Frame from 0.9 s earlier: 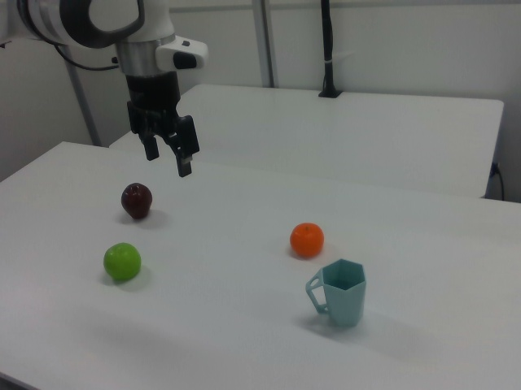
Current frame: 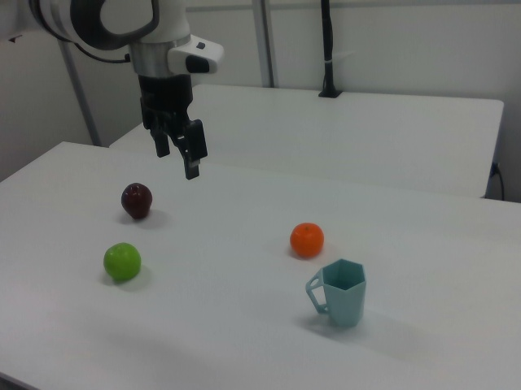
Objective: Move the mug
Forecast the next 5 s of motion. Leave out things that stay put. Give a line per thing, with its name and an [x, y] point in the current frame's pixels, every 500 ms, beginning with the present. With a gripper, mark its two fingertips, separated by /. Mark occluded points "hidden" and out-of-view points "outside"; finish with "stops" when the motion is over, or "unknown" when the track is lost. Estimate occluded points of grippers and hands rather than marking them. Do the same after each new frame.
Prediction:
light blue hexagonal mug: [340, 292] [340, 292] [340, 292] [340, 292] [340, 292] [340, 292] [340, 292] [343, 289] [345, 286] [300, 267] [253, 248]
gripper: [193, 177]/[167, 158] [236, 188]/[217, 164] [287, 237]/[274, 210] [306, 282]/[294, 254] [311, 301]/[302, 273] [322, 305]/[316, 285] [323, 305]/[319, 291] [324, 303]/[321, 294] [327, 296]/[324, 287] [317, 257]/[312, 250] [253, 249]/[246, 244]

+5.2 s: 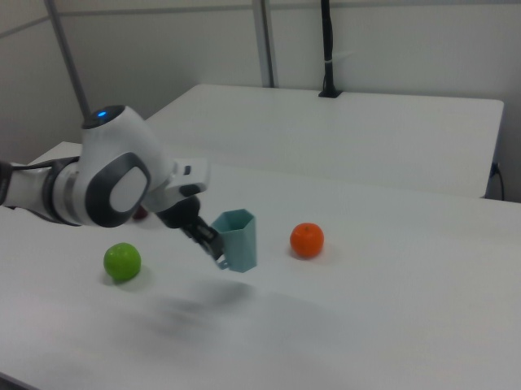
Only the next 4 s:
light blue hexagonal mug: [235, 241] [218, 250] [200, 259] [188, 266] stops
gripper: [222, 257]/[216, 252] [181, 277]/[174, 273] [174, 287]/[167, 284] [181, 285]/[168, 280] [187, 283]/[163, 273] [182, 229]/[155, 220] [181, 184]/[146, 176] [181, 178]/[144, 166] [190, 180]/[154, 171]

